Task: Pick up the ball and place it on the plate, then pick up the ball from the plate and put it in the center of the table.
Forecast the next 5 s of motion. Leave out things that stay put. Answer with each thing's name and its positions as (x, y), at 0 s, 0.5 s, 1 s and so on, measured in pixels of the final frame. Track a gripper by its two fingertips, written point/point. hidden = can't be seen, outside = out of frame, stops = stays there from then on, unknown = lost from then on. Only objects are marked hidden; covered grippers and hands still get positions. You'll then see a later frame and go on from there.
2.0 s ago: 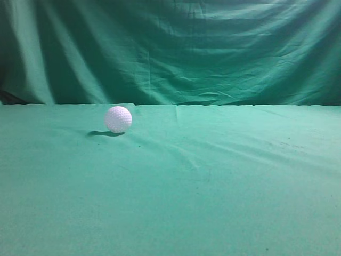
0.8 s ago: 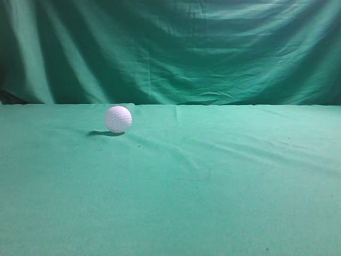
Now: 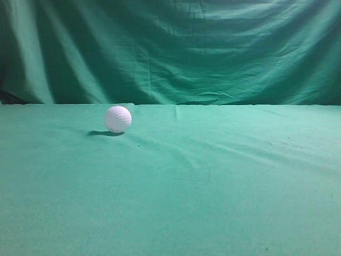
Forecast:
white dimpled ball: (118, 119) (118, 119) (118, 119) (118, 119) (118, 119) (118, 115) (117, 109) (110, 52) hidden hidden hidden
left gripper: outside outside outside (90, 45)/(102, 40) (92, 90)/(130, 89) (97, 112)/(137, 112) (103, 118)/(130, 119) (98, 63)/(124, 61) outside outside outside

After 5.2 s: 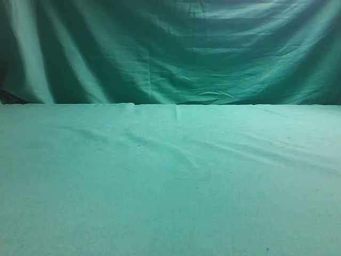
white dimpled ball: hidden hidden (49, 124) (136, 129) (178, 135) (166, 134) (160, 133) stops

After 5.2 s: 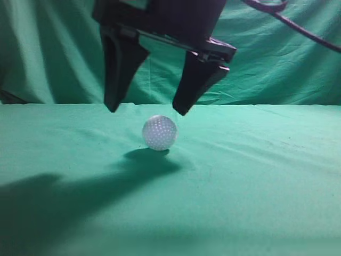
white dimpled ball: (159, 133) (159, 133) (147, 105) (120, 106) (112, 112) (111, 119) stops
right gripper: (111, 110)/(180, 113) (144, 145)/(187, 138) (139, 118)/(169, 116) (112, 117)/(139, 114) (102, 121)/(136, 118) (99, 126)/(144, 121) outside outside outside outside outside

